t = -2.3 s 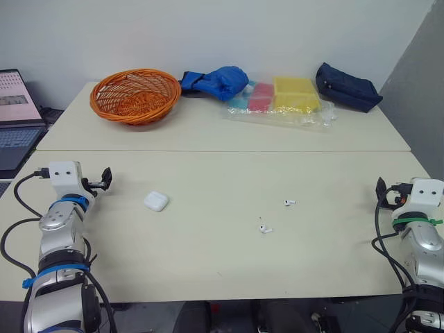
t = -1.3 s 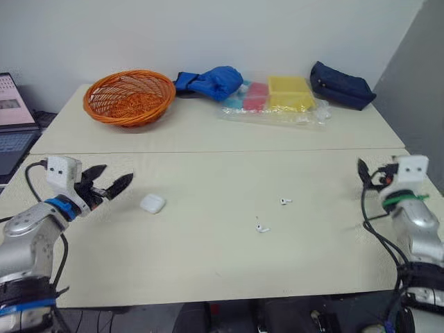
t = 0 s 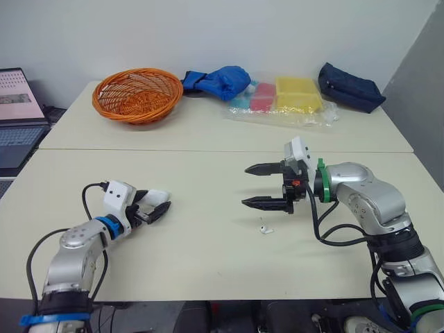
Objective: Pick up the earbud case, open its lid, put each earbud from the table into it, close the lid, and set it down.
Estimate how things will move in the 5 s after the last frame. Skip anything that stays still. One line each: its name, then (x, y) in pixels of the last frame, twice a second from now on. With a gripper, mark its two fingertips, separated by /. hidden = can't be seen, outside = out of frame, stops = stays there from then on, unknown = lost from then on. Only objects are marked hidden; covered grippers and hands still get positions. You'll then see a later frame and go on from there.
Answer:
white earbud case: (157, 198) (179, 183) (202, 167) (225, 151) (237, 150) (237, 147) (237, 149) (239, 155) (240, 161) (237, 163) (233, 165)
left gripper: (149, 191)/(171, 202) (175, 173)/(191, 190) (201, 155)/(210, 177) (227, 137)/(230, 165) (241, 136)/(238, 166) (241, 133)/(237, 163) (241, 135)/(239, 165) (237, 139)/(234, 168) (232, 143)/(229, 171) (231, 150)/(229, 171) (231, 157)/(229, 171)
right gripper: (241, 201)/(244, 171) (239, 189)/(245, 163) (237, 178)/(246, 155) (235, 166)/(247, 148) (221, 159)/(238, 141) (223, 161)/(239, 146) (226, 159)/(239, 151) (230, 164)/(241, 154) (234, 169)/(243, 157) (230, 171)/(239, 159) (226, 174)/(236, 161)

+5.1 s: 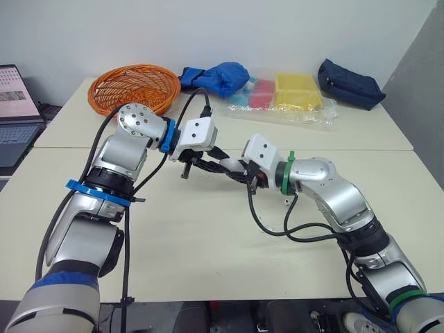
white earbud case: (232, 166) (233, 163) (231, 161) (235, 160) (237, 159) (235, 156) (230, 155) (225, 158) (219, 160) (221, 160) (223, 159)
white earbud: (264, 230) (264, 229) (264, 228) (264, 228) (264, 228) (265, 229) (266, 228) (267, 228) (267, 227) (321, 222) (364, 231)
left gripper: (230, 158)/(229, 171) (230, 155)/(231, 169) (225, 155)/(230, 166) (228, 155)/(235, 166) (230, 155)/(237, 166) (227, 153)/(234, 164) (223, 153)/(230, 164) (218, 156)/(225, 166) (214, 160)/(221, 169) (216, 159)/(223, 168) (217, 158)/(225, 167)
right gripper: (225, 174)/(235, 161) (225, 176)/(235, 154) (237, 166)/(251, 137) (241, 163)/(257, 135) (244, 156)/(261, 130) (256, 162)/(271, 137) (262, 184)/(272, 162) (260, 207)/(266, 192) (259, 231)/(259, 223) (313, 227)/(314, 219) (357, 237)/(357, 229)

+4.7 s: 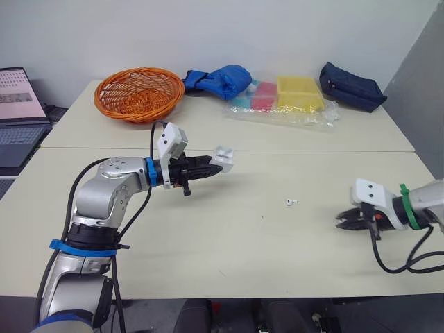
white earbud case: (222, 160) (223, 159) (225, 160) (225, 161) (225, 161) (230, 157) (245, 131) (249, 117) (251, 114) (250, 106) (250, 98)
white earbud: (343, 221) (379, 239) (381, 239) (385, 242) (385, 242) (355, 212) (282, 117) (265, 96) (252, 103) (250, 97) (250, 92)
left gripper: (216, 158)/(223, 168) (218, 157)/(225, 167) (219, 159)/(227, 168) (220, 160)/(228, 169) (220, 161)/(228, 170) (224, 156)/(232, 165) (237, 133)/(248, 140) (241, 121)/(254, 127) (245, 117)/(257, 125) (245, 112)/(257, 119) (244, 105)/(256, 112)
right gripper: (335, 225)/(336, 218) (372, 245)/(371, 237) (372, 244)/(372, 227) (378, 249)/(376, 230) (381, 250)/(380, 235) (352, 217)/(352, 209) (276, 120)/(281, 114) (258, 98)/(265, 92) (246, 104)/(253, 99) (244, 98)/(251, 94) (243, 92)/(250, 89)

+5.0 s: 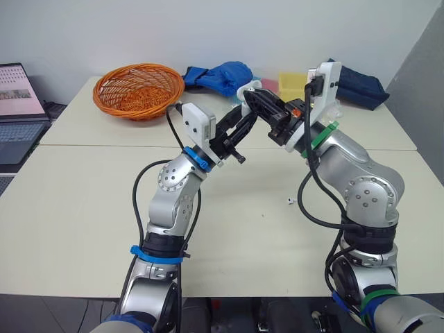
white earbud case: (250, 98) (248, 98) (244, 97) (230, 108) (226, 117) (224, 117) (225, 112) (227, 112) stops
white earbud: (250, 92) (248, 94) (242, 97) (227, 110) (221, 118) (220, 118) (221, 112) (223, 112) stops
white earbud: (292, 201) (292, 201) (292, 201) (291, 200) (293, 195) (298, 191) (300, 192) (298, 191) (300, 192) (299, 189) (298, 185)
left gripper: (244, 105)/(256, 112) (243, 106)/(254, 114) (236, 104)/(247, 112) (222, 113)/(235, 120) (217, 120)/(230, 128) (215, 120)/(228, 128) (216, 114)/(230, 123) (218, 114)/(231, 123) stops
right gripper: (243, 92)/(250, 89) (241, 96)/(252, 92) (247, 106)/(268, 98) (281, 153)/(291, 137) (293, 216)/(294, 196) (297, 211)/(298, 191) (296, 198)/(299, 180) (298, 206)/(293, 185) (299, 205)/(293, 188) (298, 199)/(293, 186) (295, 192)/(292, 183)

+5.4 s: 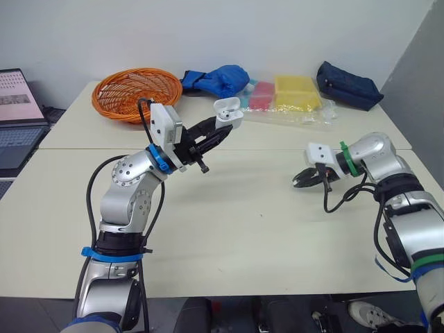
white earbud case: (228, 114) (230, 115) (232, 115) (233, 116) (232, 118) (232, 118) (232, 119) (231, 121) (230, 125) (231, 128) (232, 129)
white earbud: (225, 114) (226, 115) (228, 116) (229, 117) (229, 118) (229, 118) (229, 120) (228, 122) (227, 126) (227, 129) (229, 130)
white earbud: (296, 182) hidden hidden hidden (305, 202) (305, 202) (311, 205) (332, 216) (382, 232) (400, 237) (400, 238)
left gripper: (219, 117)/(232, 125) (221, 117)/(234, 126) (223, 118)/(236, 126) (224, 119)/(237, 127) (224, 120)/(236, 128) (224, 120)/(237, 129) (224, 121)/(236, 130) (224, 124)/(236, 132) (222, 129)/(235, 136) (223, 131)/(236, 139) (225, 132)/(237, 140)
right gripper: (293, 186)/(292, 180) (294, 191)/(297, 184) (295, 196)/(302, 188) (296, 203)/(306, 193) (299, 206)/(307, 195) (297, 203)/(305, 192) (303, 210)/(308, 201) (328, 220)/(330, 212) (379, 237)/(377, 229) (397, 242)/(394, 234) (397, 244)/(393, 232)

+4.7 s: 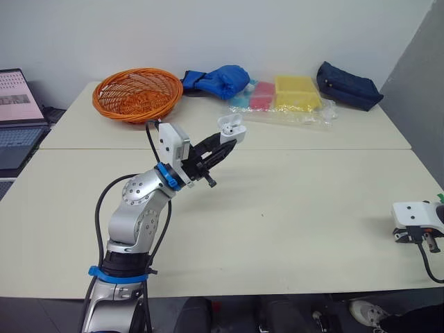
white earbud case: (232, 129) (233, 130) (234, 130) (234, 131) (234, 131) (234, 131) (234, 131) (234, 131) (235, 130) (240, 123) (248, 119)
white earbud: (228, 130) (229, 130) (230, 131) (231, 132) (230, 132) (230, 132) (230, 132) (230, 132) (231, 130) (237, 123) (245, 120)
white earbud: (398, 237) (401, 238) (404, 240) (405, 239) (400, 234) (399, 233) (399, 233) (395, 231) (361, 206) (274, 117) (269, 92)
left gripper: (224, 132)/(237, 139) (225, 133)/(238, 140) (226, 133)/(239, 141) (226, 134)/(239, 142) (226, 135)/(239, 142) (226, 135)/(239, 142) (226, 135)/(239, 142) (226, 135)/(239, 142) (227, 133)/(240, 141) (233, 127)/(245, 133) (240, 123)/(253, 130)
right gripper: (395, 241)/(393, 233) (398, 245)/(392, 232) (400, 249)/(392, 231) (407, 254)/(398, 233) (404, 248)/(396, 227) (400, 245)/(391, 224) (396, 242)/(388, 223) (393, 239)/(389, 227) (359, 209)/(359, 201) (268, 116)/(274, 110) (262, 91)/(269, 86)

